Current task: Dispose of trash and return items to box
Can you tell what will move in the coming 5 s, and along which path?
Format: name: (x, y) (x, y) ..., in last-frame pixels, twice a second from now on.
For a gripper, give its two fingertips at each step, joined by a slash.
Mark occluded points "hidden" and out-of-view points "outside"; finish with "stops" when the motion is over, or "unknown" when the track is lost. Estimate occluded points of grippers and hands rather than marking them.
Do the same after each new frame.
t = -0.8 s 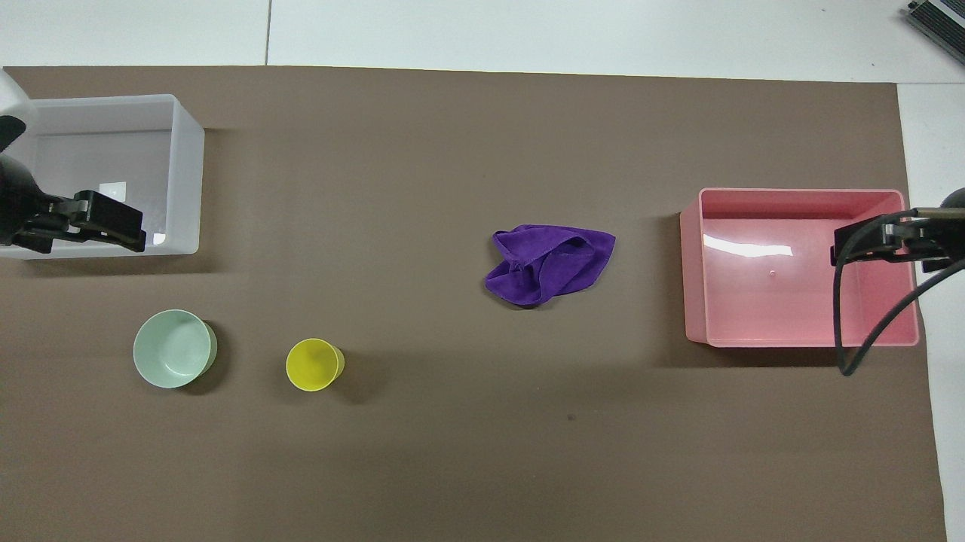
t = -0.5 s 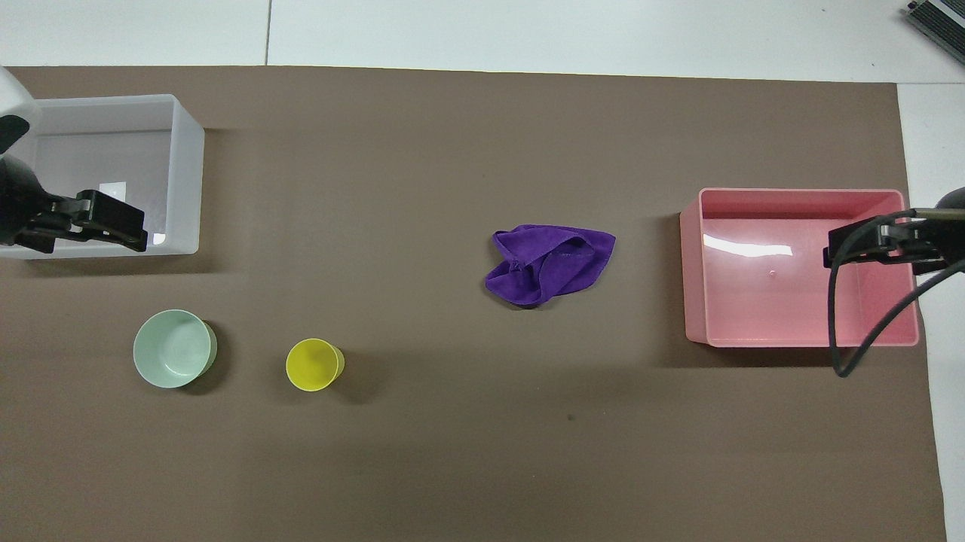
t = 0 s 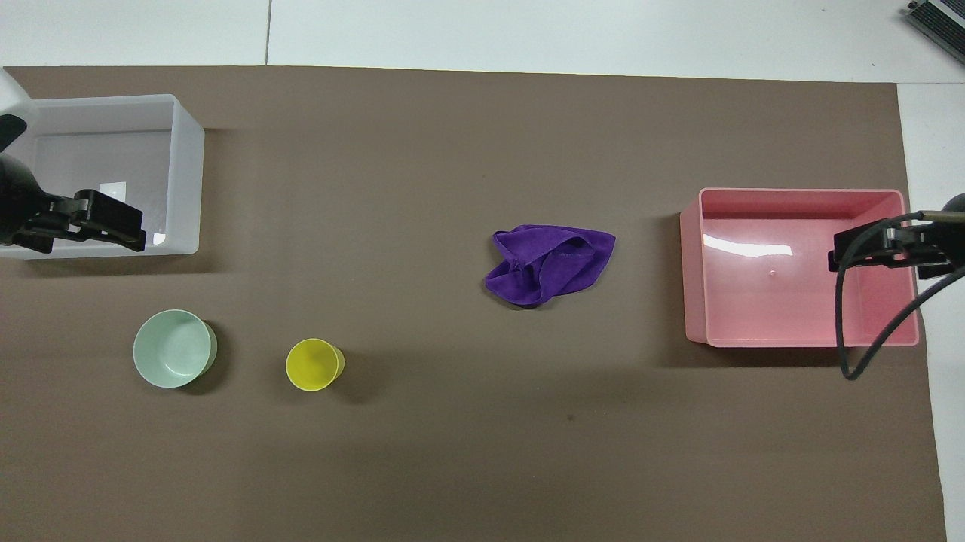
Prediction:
pale green bowl: (175, 348) (175, 348) (175, 348) (175, 348) (173, 347) (136, 323) (76, 253) (72, 188) (91, 182) (106, 188) (107, 188)
purple cloth: (549, 263) (549, 263) (549, 263) (549, 263) (548, 264) (548, 266) (559, 264) (633, 252) (789, 235) (842, 274) (799, 287)
robot's left gripper: (135, 240)/(48, 242) (93, 260)/(11, 271) (106, 323)/(43, 327) (165, 355)/(110, 357) (159, 357)/(152, 358) (110, 335)/(107, 335) (34, 257)/(31, 258) (37, 181)/(34, 181) (61, 194)/(59, 195) (83, 175)/(47, 188) (138, 193)/(73, 206)
robot's right gripper: (915, 269)/(831, 262) (807, 243)/(732, 243) (609, 215)/(552, 220) (553, 227)/(501, 234) (551, 227)/(505, 237) (532, 237)/(526, 238) (550, 235)/(547, 236) (619, 212)/(615, 212) (794, 199)/(789, 199) (866, 238)/(862, 238) (804, 262)/(801, 262)

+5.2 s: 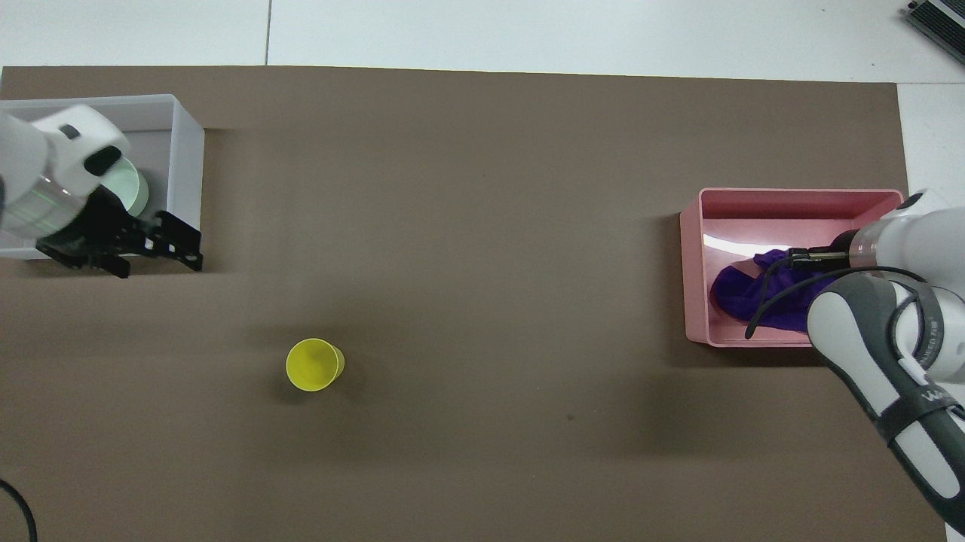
yellow cup: (315, 364) (315, 364) (315, 364) (298, 327) (146, 235) (64, 174) (90, 184) (98, 193) stops
robot's left gripper: (196, 262)/(128, 269) (303, 344)/(245, 345) (320, 357)/(277, 357) (284, 331)/(282, 331) (119, 239)/(117, 240) (28, 178)/(26, 179) (70, 190)/(68, 190) (83, 183)/(54, 192) (75, 162)/(9, 178) (121, 195)/(40, 209) (113, 246)/(29, 253)
robot's right gripper: (807, 261)/(787, 260) (834, 249)/(773, 244) (818, 252)/(749, 244) (911, 260)/(825, 249) (950, 277)/(855, 268) (936, 285)/(844, 278) (947, 289)/(856, 280) (944, 293)/(854, 285) stops

